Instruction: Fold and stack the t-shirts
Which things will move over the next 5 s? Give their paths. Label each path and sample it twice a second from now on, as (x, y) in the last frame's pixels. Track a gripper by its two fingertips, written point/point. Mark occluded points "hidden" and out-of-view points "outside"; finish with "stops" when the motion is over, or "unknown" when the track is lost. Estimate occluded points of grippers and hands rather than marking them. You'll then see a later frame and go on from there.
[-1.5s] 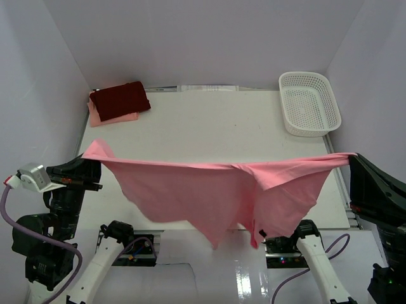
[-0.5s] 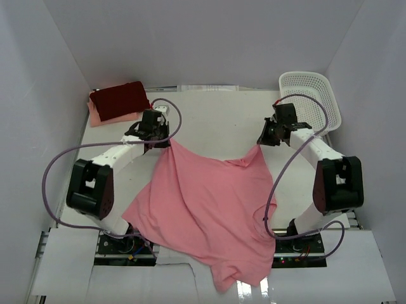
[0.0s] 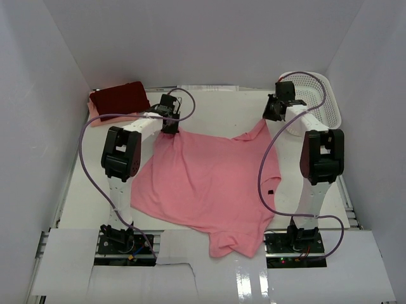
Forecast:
pink t-shirt: (209, 182) (209, 181) (208, 180) (208, 180) (208, 180) (208, 180) (208, 180) (208, 180) (208, 175) (208, 169) (207, 160)
robot's left gripper: (174, 133)/(174, 133) (152, 131)/(167, 133) (148, 122)/(166, 124) (149, 130)/(166, 138) (151, 135)/(157, 139) (152, 135)/(157, 138) (155, 132)/(160, 136) (156, 135)/(160, 137) (154, 132)/(154, 132) (150, 118)/(150, 118) (128, 108)/(128, 108)
robot's right gripper: (264, 117)/(264, 117) (264, 110)/(264, 110) (262, 113)/(262, 113) (260, 115)/(260, 115) (260, 115)/(260, 115) (260, 115)/(260, 115) (260, 116)/(260, 116) (260, 116)/(260, 116) (260, 116)/(260, 116) (261, 112)/(261, 112) (280, 94)/(280, 94)

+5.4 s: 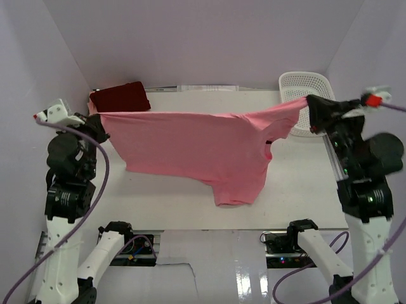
pink t-shirt: (206, 145) (237, 176) (222, 206) (204, 200) (204, 166) (203, 140) (208, 131) (212, 195) (212, 190) (223, 213) (211, 220)
robot's left gripper: (97, 113)/(97, 113) (57, 126)/(57, 126) (65, 125)/(65, 125) (134, 131)/(134, 131) (146, 116)/(146, 116) (126, 89)/(126, 89) (62, 129)/(62, 129) (54, 148)/(54, 148) (56, 149)/(56, 149) (27, 160)/(27, 160) (89, 137)/(89, 137)
robot's right gripper: (311, 93)/(311, 93) outside (379, 124)/(379, 124) (262, 119)/(262, 119) (249, 97)/(249, 97) (266, 70)/(266, 70) (383, 135)/(383, 135) (375, 145)/(375, 145) (363, 143)/(363, 143) outside (327, 128)/(327, 128)

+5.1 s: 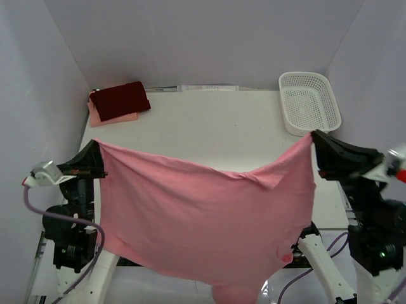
pink t-shirt: (209, 220) (199, 187) (199, 178) (199, 173) (199, 170) (199, 170) (199, 171) (199, 173) (199, 174) stops
robot's left gripper: (95, 137)/(95, 137) (125, 128)/(125, 128) (138, 117)/(138, 117) (141, 112)/(141, 112) (143, 110)/(143, 110) (144, 108)/(144, 108) (146, 115)/(146, 115) (141, 118)/(141, 118) (138, 118)/(138, 118) (138, 119)/(138, 119) (138, 122)/(138, 122)
robot's right gripper: (315, 126)/(315, 126) (273, 111)/(273, 111) (259, 99)/(259, 99) (264, 93)/(264, 93) (259, 99)/(259, 99) (260, 99)/(260, 99) (261, 108)/(261, 108) (262, 114)/(262, 114) (265, 116)/(265, 116) (268, 120)/(268, 120) (270, 124)/(270, 124)

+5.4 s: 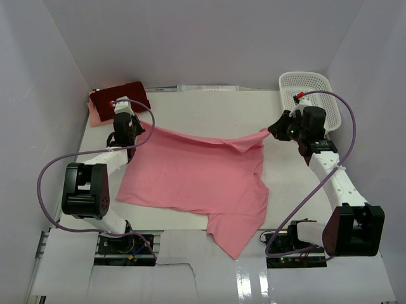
robot's left gripper: (137, 121)/(137, 121) (137, 126)/(137, 126) (137, 130)/(137, 130) (136, 133)/(136, 133) (136, 139)/(136, 139) (135, 148)/(135, 148) (129, 156)/(140, 151) (123, 145)/(140, 138) (128, 141)/(145, 135) (131, 134)/(144, 130) (137, 136)/(140, 135)
robot's right gripper: (270, 128)/(270, 128) (270, 134)/(270, 134) (269, 144)/(269, 144) (269, 150)/(269, 150) (268, 160)/(268, 160) (264, 174)/(264, 174) (255, 179)/(265, 181) (258, 161)/(270, 163) (259, 147)/(269, 149) (258, 148)/(266, 149) (261, 144)/(262, 144)

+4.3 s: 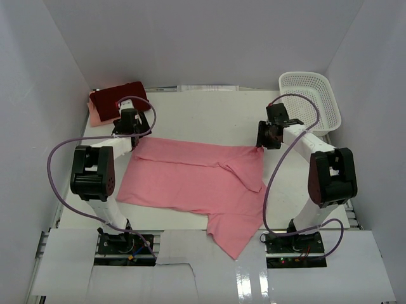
pink t-shirt: (199, 182) (199, 182) (199, 182) (198, 181) (198, 179) (198, 178) (201, 170) (205, 161) stops
robot's left gripper: (129, 134)/(145, 128) (133, 135)/(143, 132) (139, 135)/(139, 135) (139, 132)/(139, 132) (137, 132)/(137, 132) (136, 132)/(136, 132) (136, 130)/(136, 130) (136, 129)/(136, 129) (125, 131)/(138, 127) (126, 117)/(141, 111) (184, 127)/(196, 123)
robot's right gripper: (259, 146)/(268, 148) (258, 147)/(266, 147) (262, 145)/(262, 145) (264, 148)/(264, 148) (270, 149)/(270, 149) (272, 151)/(272, 151) (266, 132)/(266, 132) (262, 116)/(262, 116) (260, 114)/(267, 117) (251, 126)/(258, 127) (233, 148)/(238, 149)

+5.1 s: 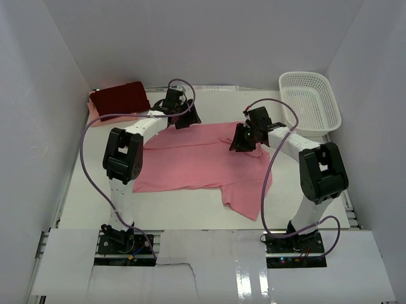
robot's left gripper: (189, 125)/(200, 121) (209, 122)/(219, 118) (214, 133)/(224, 129) (213, 137)/(222, 134) (213, 138)/(222, 134) (213, 138)/(222, 134) (213, 138)/(222, 134) (213, 138)/(222, 134) (212, 138)/(222, 135) (211, 138)/(221, 135) (208, 137)/(219, 134)
robot's right gripper: (231, 149)/(236, 150) (230, 153)/(236, 155) (233, 151)/(240, 153) (235, 148)/(242, 150) (233, 144)/(240, 145) (234, 138)/(238, 139) (234, 142)/(234, 142) (226, 150)/(226, 150) (218, 147)/(225, 151) (244, 140)/(253, 141) (259, 124)/(266, 125)

